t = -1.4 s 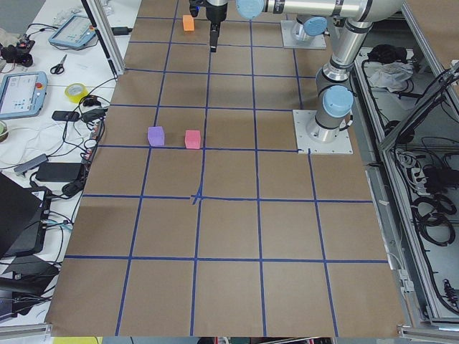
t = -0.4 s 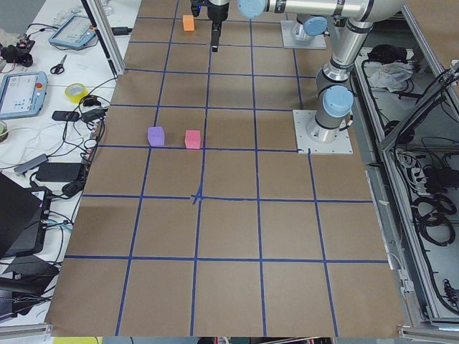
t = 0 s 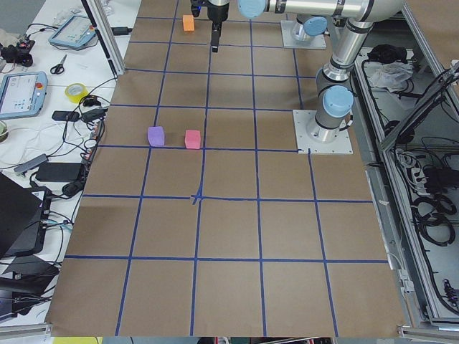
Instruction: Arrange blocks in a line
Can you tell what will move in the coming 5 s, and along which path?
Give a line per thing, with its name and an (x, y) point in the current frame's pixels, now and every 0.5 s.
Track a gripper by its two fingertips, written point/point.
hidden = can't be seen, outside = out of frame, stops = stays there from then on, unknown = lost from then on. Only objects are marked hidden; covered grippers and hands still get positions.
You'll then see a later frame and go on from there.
orange block: (189, 23) (189, 23) (189, 23) (189, 23) (189, 23) (189, 23) (189, 23) (186, 26) (182, 31) (180, 47) (180, 67)
robot's right gripper: outside outside outside outside (187, 16)/(187, 8) (187, 25)/(186, 16) (188, 28)/(187, 20) (186, 27)/(186, 21) (181, 34)/(179, 28) (178, 52)/(178, 46) (178, 74)/(179, 67)

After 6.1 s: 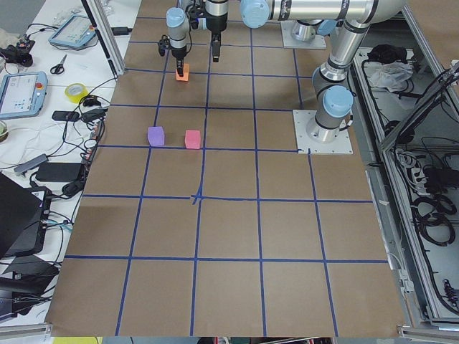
robot's left gripper: (215, 62)/(215, 48) (213, 63)/(213, 49) (211, 66)/(213, 52) (211, 64)/(212, 50) (201, 61)/(201, 47) (191, 72)/(190, 59) (184, 77)/(183, 65) (183, 76)/(182, 64) (183, 78)/(182, 67) (182, 79)/(182, 71) (180, 80)/(180, 73)
robot's right gripper: (181, 77)/(181, 69) (182, 78)/(182, 69) (181, 77)/(182, 67) (181, 52)/(183, 41) (200, 9)/outside outside outside stops

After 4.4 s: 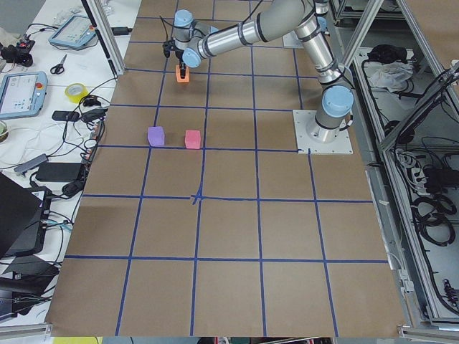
orange block: (183, 73) (181, 73) (176, 90) (170, 108) (170, 117) (171, 125) (171, 131) stops
robot's left gripper: (182, 79)/(182, 71) (180, 78)/(181, 71) (175, 95)/(175, 88) (170, 114)/(171, 105) (169, 124)/(171, 115) (169, 133)/(171, 124) (170, 136)/(172, 127) (170, 137)/(172, 128) stops

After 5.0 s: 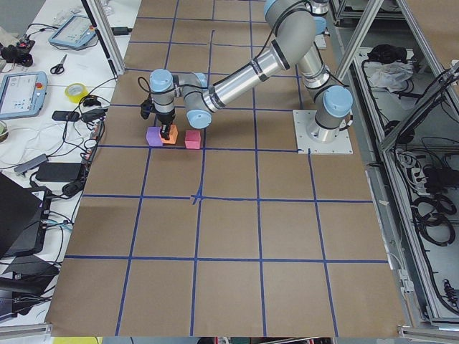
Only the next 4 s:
robot's left gripper: (167, 139)/(170, 130) (168, 143)/(170, 133) (169, 143)/(171, 134) (172, 142)/(173, 133) (173, 143)/(174, 133) (174, 143)/(175, 134) (174, 144)/(176, 132) (180, 132)/(182, 117) (194, 91)/(198, 77)

